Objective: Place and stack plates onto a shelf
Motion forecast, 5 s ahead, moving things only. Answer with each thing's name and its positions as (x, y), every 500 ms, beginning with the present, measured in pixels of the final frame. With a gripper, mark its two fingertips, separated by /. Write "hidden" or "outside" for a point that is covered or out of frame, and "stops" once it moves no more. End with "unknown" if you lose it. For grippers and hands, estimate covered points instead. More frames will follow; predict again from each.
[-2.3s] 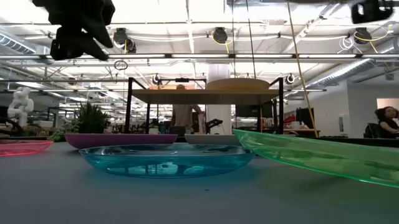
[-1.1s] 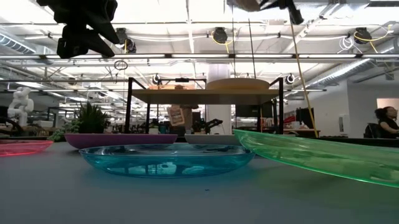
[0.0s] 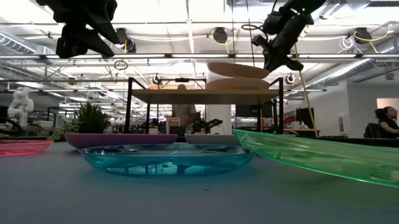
peach plate: (238, 70) (240, 77) (237, 75) (236, 78) (237, 80) stops
robot's left gripper: (113, 56)/(118, 43) (113, 56)/(118, 43) (113, 56)/(118, 43) (113, 56)/(118, 43) (113, 56)/(118, 43) (115, 56)/(119, 44) (114, 56)/(118, 44) (114, 56)/(118, 44) (102, 68)/(109, 58) (68, 88)/(77, 80) (34, 94)/(41, 88)
robot's right gripper: (263, 76)/(263, 76) (266, 83)/(266, 83) (261, 80)/(261, 80) (262, 81)/(264, 82) (262, 57)/(266, 61) (264, 57)/(264, 58) (260, 76)/(260, 76) (258, 75)/(258, 75) (261, 57)/(261, 57) (270, 41)/(270, 41) (272, 37)/(272, 37)

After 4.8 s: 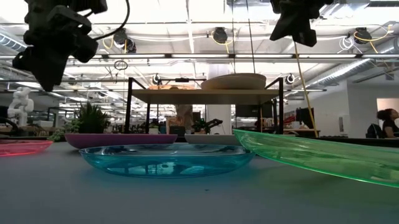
translucent pink plate: (9, 147) (9, 147) (9, 147) (9, 147) (9, 147) (9, 147) (9, 148) (12, 145) (16, 141) (20, 136) (86, 97)
robot's left gripper: (48, 92)/(56, 85) (34, 102)/(39, 98) (42, 119)/(30, 116) (52, 124)/(29, 122) (63, 128)/(39, 126) (59, 137)/(36, 136) (52, 140)/(32, 138) (43, 149)/(23, 148) (33, 149)/(28, 148) (44, 129)/(44, 129) (83, 69)/(83, 69)
robot's right gripper: (271, 38)/(271, 38) (273, 38)/(273, 38) (278, 34)/(278, 34) (279, 33)/(279, 33) (280, 32)/(280, 32) (280, 31)/(280, 31) (279, 32)/(279, 32) (279, 34)/(279, 34) (278, 34)/(278, 34) (279, 32)/(279, 32) (279, 12)/(279, 12)

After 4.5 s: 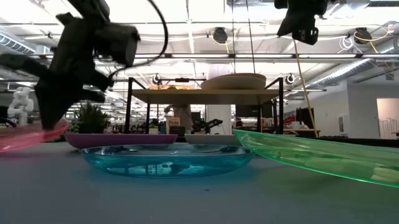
translucent pink plate: (20, 136) (86, 97) (152, 59) (189, 40) (183, 50) (177, 61) (170, 60) (170, 73) (171, 81) (171, 82) (171, 86)
robot's left gripper: (44, 129)/(44, 129) (83, 69)/(83, 69) (158, 38)/(158, 38) (165, 45)/(165, 45) (157, 65)/(157, 65) (151, 69)/(151, 69) (149, 60)/(149, 60) (147, 69)/(147, 69) (149, 73)/(150, 72) (151, 72)/(153, 71) (152, 73)/(157, 69)
robot's right gripper: (279, 32)/(279, 32) (279, 12)/(279, 12) (275, 12)/(275, 12) (271, 8)/(271, 8) (270, 10)/(270, 11) (270, 10)/(270, 10) (270, 10)/(270, 10) stops

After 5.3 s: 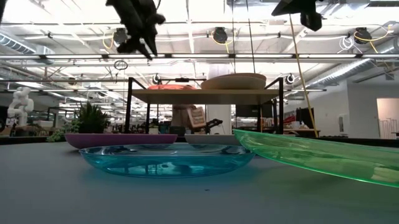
robot's left gripper: (152, 59)/(157, 55) (159, 12)/(161, 5) outside outside (150, 4)/outside (151, 5)/outside (152, 6)/outside stops
robot's right gripper: (272, 14)/(272, 14) (305, 39)/(305, 39) (309, 52)/(310, 53) (299, 84)/(308, 91) (288, 105)/(300, 114) (253, 40)/(254, 41) (262, 71)/(262, 71) (261, 79)/(261, 79) (264, 77)/(264, 77) (265, 73)/(265, 73) (266, 79)/(266, 79)

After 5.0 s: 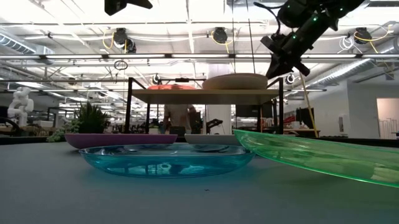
light grey plate: (239, 141) (239, 141) (239, 141) (239, 141) (239, 141) (239, 141) (239, 141) (239, 141) (239, 141) (244, 79) (252, 20)
robot's left gripper: (152, 7)/outside (152, 7)/outside (148, 27)/(150, 20) (143, 36)/(145, 27) (134, 27)/(137, 16) (132, 24)/(134, 12) (137, 29)/(140, 18) (137, 28)/(140, 17) (135, 28)/(139, 18) (133, 31)/(136, 21) (134, 33)/(137, 23)
robot's right gripper: (266, 79)/(266, 79) (266, 70)/(266, 70) (277, 53)/(277, 53) (306, 54)/(306, 54) (313, 81)/(318, 84) (305, 115)/(321, 129) (298, 117)/(310, 132) (280, 117)/(294, 131) (281, 134)/(290, 141) (279, 109)/(280, 110) (287, 50)/(287, 50)

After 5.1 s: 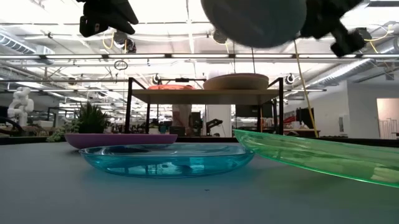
light grey plate: (253, 9) (244, 1) (232, 25) (226, 39) (228, 38) (235, 40) (239, 57) (236, 73) (237, 77) stops
robot's right gripper: (287, 38)/(287, 38) (272, 18)/(272, 18) (250, 45)/(250, 45) (248, 55)/(248, 55) (250, 54)/(250, 54) (259, 53)/(259, 53) (264, 65)/(264, 65) (260, 81)/(260, 81) (261, 82)/(261, 82) (260, 80)/(264, 82) (258, 60)/(260, 63)

